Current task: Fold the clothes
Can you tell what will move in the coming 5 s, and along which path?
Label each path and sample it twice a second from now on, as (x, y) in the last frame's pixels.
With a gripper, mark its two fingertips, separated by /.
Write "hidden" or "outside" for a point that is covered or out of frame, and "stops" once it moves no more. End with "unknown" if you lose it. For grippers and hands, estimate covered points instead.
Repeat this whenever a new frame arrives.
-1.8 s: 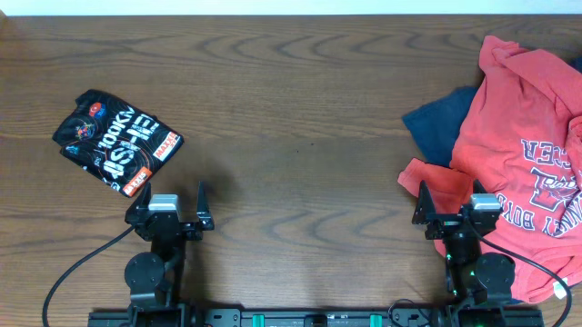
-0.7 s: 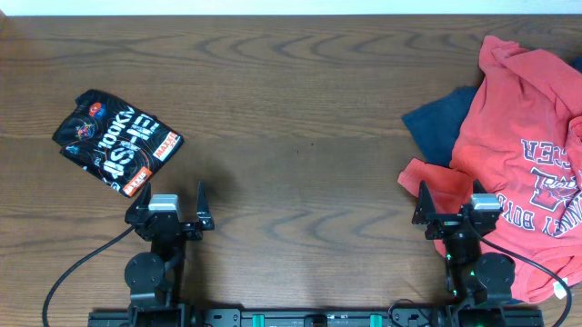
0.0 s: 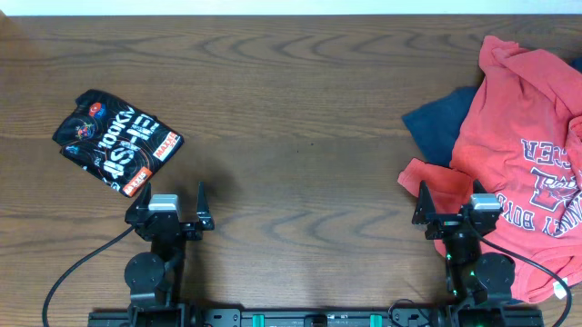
red soccer T-shirt: (517, 169) (517, 169) (517, 169) (517, 169) (517, 169) (517, 169) (515, 164) (511, 151) (463, 151) (423, 152) (420, 155)
robot's left gripper: (152, 185)/(201, 184) (152, 185)/(201, 184) (152, 185)/(201, 184) (155, 190)/(202, 187) (156, 193)/(203, 186) (164, 196)/(208, 186) (164, 196)/(208, 186) (164, 196)/(208, 186) (164, 195)/(208, 186) (164, 195)/(208, 185) (191, 199)/(228, 182)
robot's right gripper: (423, 182)/(472, 182) (423, 182)/(472, 182) (423, 182)/(472, 182) (423, 184)/(472, 184) (429, 176)/(479, 181) (413, 183)/(457, 187) (429, 201)/(429, 201) (431, 154)/(431, 154) (311, 177)/(312, 176) (248, 181)/(258, 170) (344, 154)/(388, 149)

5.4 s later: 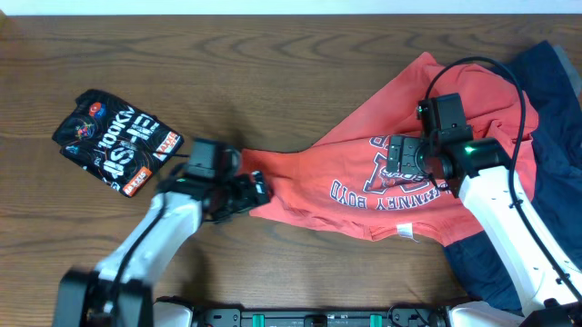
red soccer T-shirt: (420, 155) (420, 153) (367, 136) (326, 125) (310, 127) (293, 129) (286, 130) (286, 130) (286, 131) (282, 138) (282, 139)
navy blue garment: (503, 173) (503, 173) (503, 173) (503, 173) (503, 173) (503, 173) (503, 173) (503, 173) (504, 172) (531, 187) (540, 198)
robot's left gripper: (241, 206)/(275, 193) (248, 162)/(248, 162) (162, 130)/(195, 107) (271, 176)/(306, 164) (317, 179)/(321, 178) (240, 176)/(241, 175) (180, 196)/(210, 167) (249, 218)/(281, 199) (256, 220)/(256, 220) (216, 227)/(217, 226) (212, 230)/(213, 230)
robot's right gripper: (393, 154)/(439, 159) (401, 162)/(447, 168) (420, 162)/(466, 172) (420, 163)/(467, 174) (420, 165)/(467, 176) (431, 164)/(478, 177) (430, 172)/(463, 179) (407, 173)/(433, 175) (392, 170)/(419, 171) (478, 149)/(505, 163) (532, 128)/(559, 153)

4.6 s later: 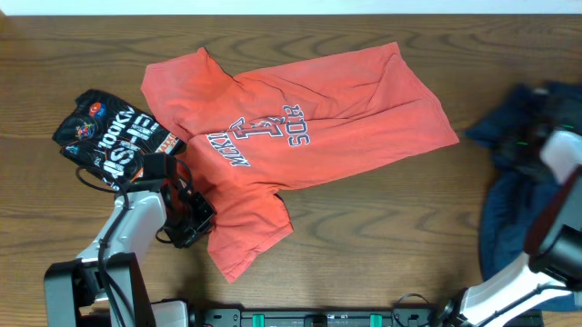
red soccer T-shirt: (282, 139) (282, 139) (282, 139) (282, 140) (305, 118) (323, 116) (368, 150) (341, 104) (291, 9) (332, 77) (338, 138)
robot's left gripper: (213, 228)/(214, 227) (212, 230)/(213, 230) (212, 229)/(213, 229) (212, 229)/(213, 229) (198, 167)/(198, 167) (148, 105)/(150, 105) (120, 80)/(121, 80) outside outside (176, 115)/(177, 115) (203, 227)/(204, 226)
robot's right gripper: (508, 152)/(533, 170) (504, 127)/(533, 151) (435, 134)/(464, 151) (433, 145)/(433, 145) (493, 120)/(493, 120) (558, 90)/(558, 90) outside outside outside (526, 109)/(526, 109) (495, 199)/(495, 199)

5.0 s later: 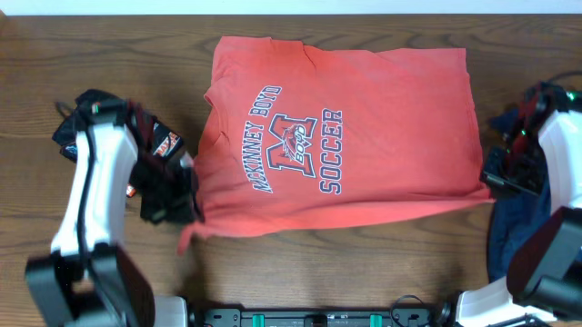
red soccer T-shirt: (338, 138) (340, 129) (341, 124) (342, 123) (342, 123) (342, 123) (340, 126) (335, 132) stops
robot's left gripper: (203, 227)/(204, 226) (198, 187)/(199, 187) (210, 141)/(211, 141) (205, 131)/(223, 119) (213, 190)/(234, 175) (206, 197)/(222, 191) (207, 194)/(209, 194) (188, 208)/(189, 208) (165, 214)/(173, 210) (149, 194)/(171, 181) (227, 192)/(252, 190)
robot's right gripper: (495, 199)/(495, 199) (506, 179)/(506, 179) (484, 135)/(484, 135) (477, 116)/(492, 124) (467, 154)/(479, 160) (465, 161)/(475, 166) (470, 164)/(472, 165) (472, 167)/(473, 168) stops

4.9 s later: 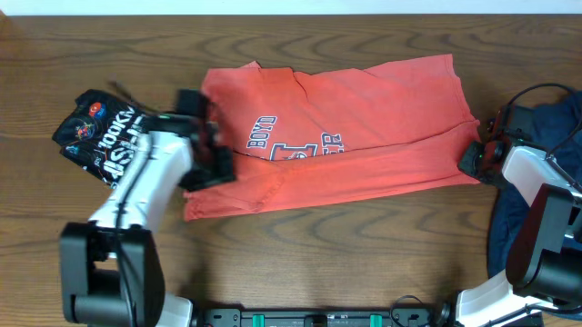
red soccer T-shirt: (333, 136) (333, 136) (333, 136) (333, 136) (333, 136) (333, 136) (338, 142) (339, 163) (338, 174) stops
robot's left gripper: (213, 185)/(238, 181) (247, 202)/(270, 206) (253, 207)/(261, 208) (269, 160)/(270, 160) (270, 131)/(285, 133) (229, 166)/(263, 167) (218, 198)/(250, 196) (198, 237)/(231, 230) (191, 180)/(234, 172) (194, 80)/(235, 78) (215, 90)/(241, 89)
robot's right gripper: (473, 168)/(477, 170) (473, 168)/(477, 170) (474, 168)/(477, 170) (474, 168)/(477, 170) (474, 168)/(477, 169) (474, 167)/(477, 169) (472, 189)/(473, 189) (477, 228)/(477, 228) (476, 176)/(496, 189) (462, 153)/(485, 165) (461, 154)/(484, 166)

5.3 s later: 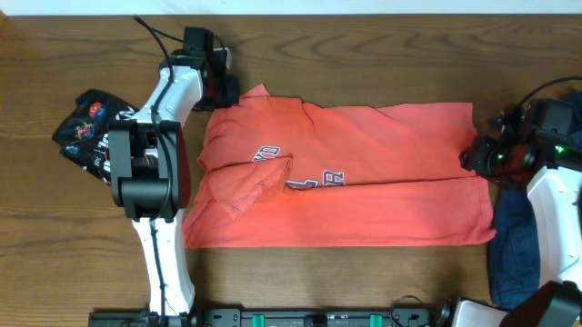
red soccer T-shirt: (338, 174) (338, 174) (338, 175) (338, 175) (339, 179) (340, 191) (340, 203) stops
robot's left gripper: (230, 99)/(231, 99) (231, 89)/(232, 89) (231, 107)/(232, 107) (231, 108)/(232, 107) (218, 109)/(219, 108) (206, 157)/(207, 157) (207, 197)/(208, 197) (197, 209)/(215, 204) (226, 182)/(247, 177) (266, 167)/(289, 165) (278, 175)/(289, 175)
robot's right gripper: (462, 155)/(483, 166) (456, 130)/(478, 138) (456, 95)/(480, 103) (465, 105)/(465, 105) (473, 110)/(473, 110) (519, 147)/(519, 147) (511, 185)/(511, 185) (509, 190)/(518, 195) (478, 190)/(504, 204) (473, 192)/(499, 206) (473, 191)/(498, 206)

